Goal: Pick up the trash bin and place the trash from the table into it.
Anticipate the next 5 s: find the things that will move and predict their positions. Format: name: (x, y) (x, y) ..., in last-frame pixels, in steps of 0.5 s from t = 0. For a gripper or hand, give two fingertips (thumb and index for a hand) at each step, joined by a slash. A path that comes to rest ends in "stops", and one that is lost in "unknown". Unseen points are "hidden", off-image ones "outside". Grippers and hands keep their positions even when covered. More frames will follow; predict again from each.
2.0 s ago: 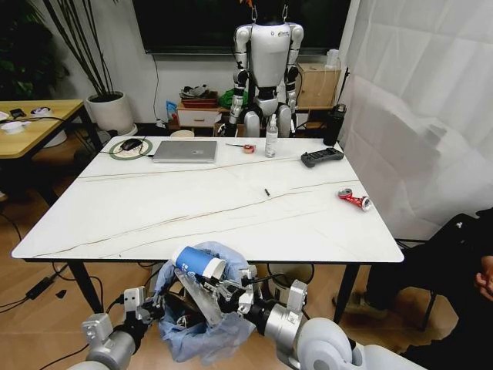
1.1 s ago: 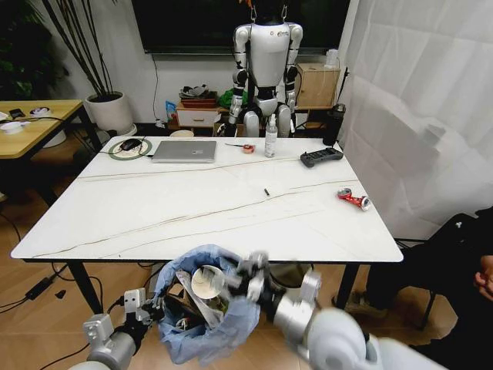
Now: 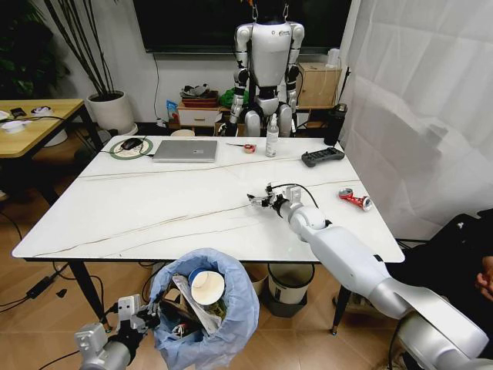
small dark battery: (267, 192) (267, 192) (265, 192) (243, 218) (215, 251) (201, 273) (206, 278) stops
robot's right gripper: (270, 191)/(251, 195) (275, 193)/(264, 196) (269, 200)/(269, 200) (254, 189)/(254, 189) (205, 267)/(205, 267) (212, 273)/(209, 277) (226, 236)/(212, 250) (355, 184)/(331, 185) (377, 197)/(355, 196) (385, 202)/(362, 200) (375, 201)/(362, 200)

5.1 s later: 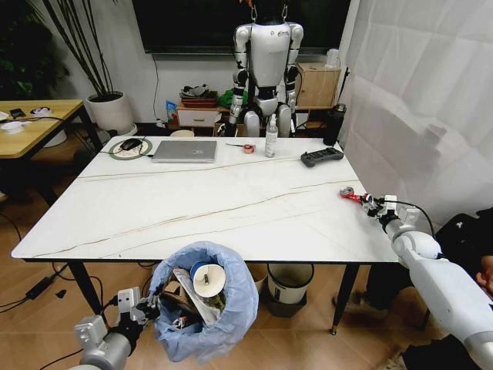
trash bin with blue liner: (203, 301) (203, 300) (203, 300) (201, 300) (200, 301) (203, 305) (207, 312) (209, 310) (214, 314) stops
blue and white paper cup: (207, 279) (207, 278) (207, 278) (206, 277) (206, 279) (208, 283) (212, 289) (213, 289) (219, 293) (220, 296) (216, 296)
small dark battery: (206, 279) (206, 278) (206, 278) hidden hidden hidden (211, 291) (211, 289) (216, 292) (217, 295) (213, 296)
crushed red soda can: (356, 197) (328, 189) (252, 199) (192, 253) (188, 298) (196, 316) (198, 324) (199, 322) (204, 326) stops
robot's left gripper: (162, 286)/(162, 286) (162, 284)/(162, 284) (163, 286)/(163, 285) (159, 286)/(159, 286) (158, 285)/(158, 285) (159, 291)/(159, 291) (164, 297)/(165, 297) (168, 292)/(168, 292) (176, 295)/(176, 295) (175, 298)/(175, 298) (172, 300)/(172, 300)
robot's right gripper: (372, 201)/(363, 200) (350, 194)/(350, 194) (263, 188)/(263, 188) (198, 266)/(198, 266) (208, 278)/(206, 280) (222, 261)/(209, 275) (307, 220)/(284, 227) (372, 248)/(344, 252) (385, 275)/(355, 278) stops

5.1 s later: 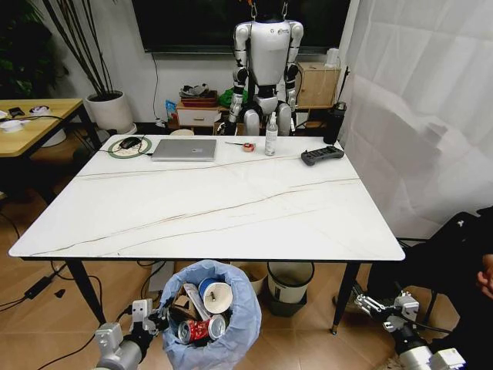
trash bin with blue liner: (210, 317) (203, 319) (200, 319) (197, 321) (195, 322) (193, 323) (189, 325) (184, 330) (184, 333) (182, 332) (181, 335)
blue and white paper cup: (216, 296) (208, 299) (205, 298) (202, 301) (199, 304) (197, 305) (194, 307) (189, 313) (188, 318) (185, 318) (185, 322)
small dark battery: (213, 296) (206, 299) (203, 298) (199, 303) (196, 306) (194, 308) (191, 311) (188, 317) (187, 323) stops
crushed red soda can: (202, 329) (196, 331) (193, 330) (190, 332) (189, 332) (188, 332) (185, 334) (180, 339) (181, 344) (179, 343) (180, 347)
human hand: (479, 274)/(483, 289) (484, 271)/(488, 287) (489, 269)/(491, 281) outside outside outside outside outside outside outside outside
robot's left gripper: (172, 299)/(172, 299) (165, 305)/(165, 305) (162, 306)/(162, 306) (160, 309)/(160, 309) (159, 312)/(159, 312) (157, 314)/(158, 314) (157, 317)/(157, 317) (152, 323)/(152, 323) (151, 332)/(151, 332) stops

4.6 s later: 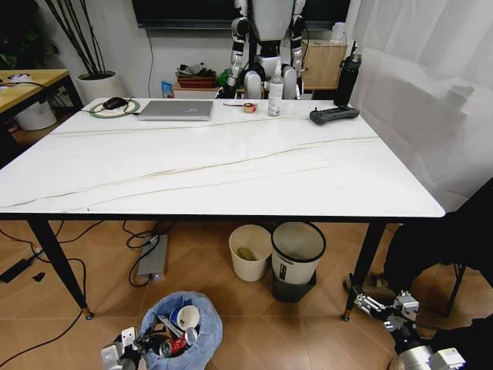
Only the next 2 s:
robot's left gripper: (148, 331)/(148, 331) (148, 333)/(148, 333) (142, 334)/(154, 328) (127, 326)/(152, 317) (114, 276)/(147, 276)

